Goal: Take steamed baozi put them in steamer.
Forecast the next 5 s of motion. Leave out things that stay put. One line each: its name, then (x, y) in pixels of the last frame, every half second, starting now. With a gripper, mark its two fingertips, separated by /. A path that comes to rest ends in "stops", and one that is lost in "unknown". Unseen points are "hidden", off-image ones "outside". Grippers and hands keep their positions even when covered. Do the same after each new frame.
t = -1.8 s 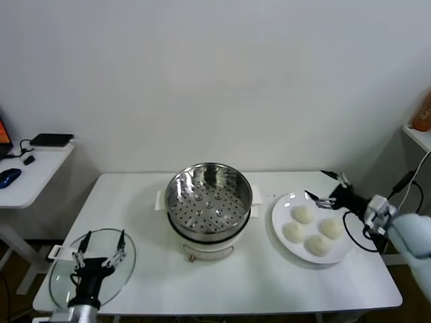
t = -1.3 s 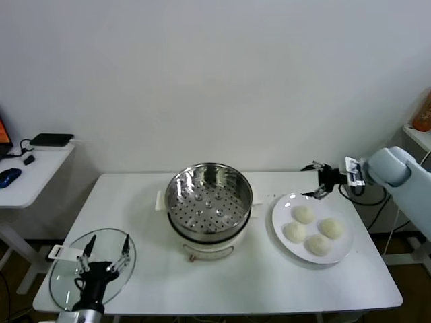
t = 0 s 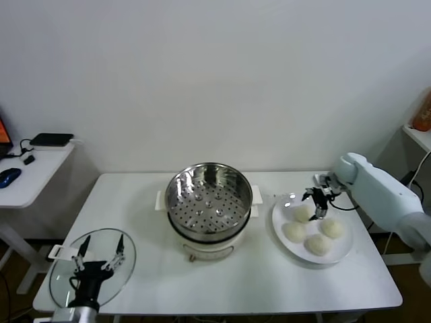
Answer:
white baozi: (304, 214) (304, 213) (304, 213) (304, 212) (291, 188) (274, 168) (235, 162) (212, 170) (213, 179) (214, 185) (214, 186)
robot's left gripper: (89, 232)/(122, 230) (89, 233)/(121, 231) (88, 233)/(120, 231) (86, 234)/(119, 232) (84, 233)/(117, 230) (84, 231)/(117, 228) (82, 231)/(115, 229) stops
robot's right gripper: (304, 199)/(310, 220) (301, 202)/(306, 222) (301, 203)/(306, 221) (301, 203)/(305, 220) (297, 186)/(303, 202) (264, 152)/(276, 168) (219, 148)/(237, 159) (201, 166)/(221, 172) (205, 176)/(224, 179) (204, 183)/(224, 186) (201, 180)/(224, 183)

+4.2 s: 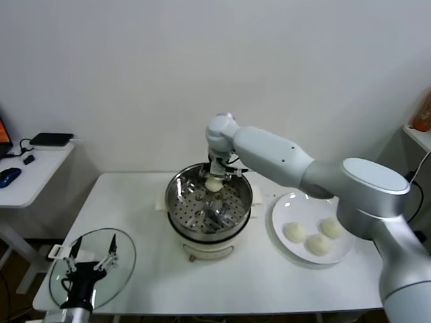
white baozi: (294, 231) (294, 231) (294, 231) (294, 231) (294, 231) (294, 231) (294, 231) (294, 231) (294, 231) (294, 230) (290, 215)
robot's right gripper: (205, 179)/(223, 183) (202, 183)/(225, 187) (202, 174)/(226, 178) (237, 155)/(260, 167) (293, 170)/(307, 191) (304, 203)/(312, 225) (296, 215)/(303, 237) (294, 219)/(300, 241) (293, 221)/(299, 240) (294, 220)/(299, 238) (292, 211)/(296, 229)

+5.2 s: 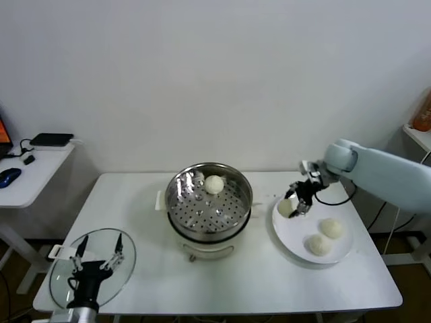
white baozi: (288, 207) (261, 177) (217, 165) (192, 182) (186, 196) (187, 202) stops
robot's right gripper: (285, 196)/(290, 214) (263, 161)/(267, 180) (214, 155)/(218, 174) (190, 173)/(194, 191) (186, 186)/(190, 204) (187, 190)/(191, 208) (188, 187)/(194, 208) (221, 166)/(231, 188) (291, 178)/(305, 201) (326, 209)/(339, 233) (324, 226)/(337, 250)

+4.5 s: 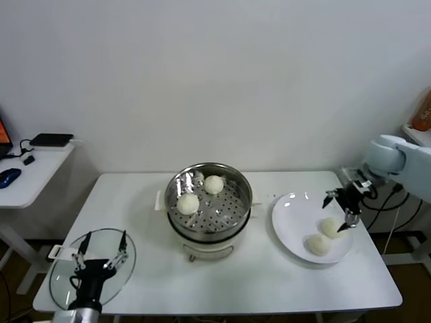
white baozi: (319, 244) (319, 244) (319, 244) (319, 243) (319, 242) (319, 241) (295, 217) (265, 187) (226, 180) (206, 205) (206, 221)
robot's right gripper: (325, 207)/(338, 231) (325, 226)/(338, 249) (317, 230)/(329, 253) (314, 232)/(326, 255) (314, 233)/(324, 253) (314, 232)/(324, 250) (301, 206)/(314, 223) (260, 173)/(280, 186) (214, 177)/(237, 181) (195, 202)/(218, 202) (194, 218)/(217, 216)

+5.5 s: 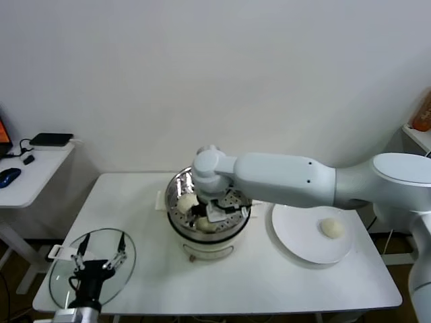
white baozi: (331, 228) (331, 228) (331, 228) (331, 228) (331, 228) (331, 228) (331, 228) (331, 228) (331, 226) (322, 205) (288, 168)
robot's left gripper: (89, 230)/(123, 228) (90, 228)/(124, 227) (94, 224)/(128, 223) (100, 218)/(133, 218) (102, 220)/(135, 221) (103, 223)/(136, 224) (104, 223)/(137, 224) (104, 224)/(137, 225) (104, 224)/(136, 225) (104, 223)/(137, 224) (108, 220)/(141, 221)
robot's right gripper: (192, 222)/(219, 219) (196, 212)/(224, 211) (231, 174)/(256, 188) (297, 166)/(311, 188) (328, 195)/(337, 218) (336, 211)/(345, 233) (331, 214)/(340, 236) (328, 216)/(337, 237) (329, 217)/(336, 235) (320, 197)/(325, 215) (287, 160)/(292, 178)

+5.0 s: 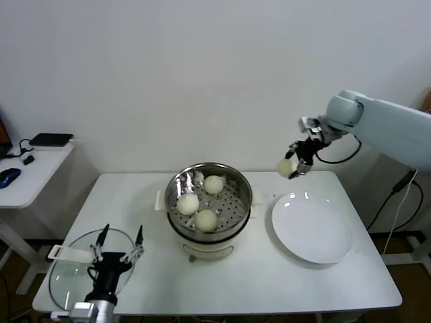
white baozi: (288, 168) (246, 171) (232, 187) (230, 197) (230, 199) (230, 201) stops
robot's right gripper: (287, 160)/(292, 178) (247, 162)/(251, 181) (232, 180)/(235, 197) (231, 189)/(234, 207) (232, 191)/(234, 210) (230, 187)/(233, 208) (230, 168)/(231, 191) (241, 137)/(234, 160) (268, 139)/(248, 156) (304, 184)/(279, 193) (313, 211)/(287, 216)

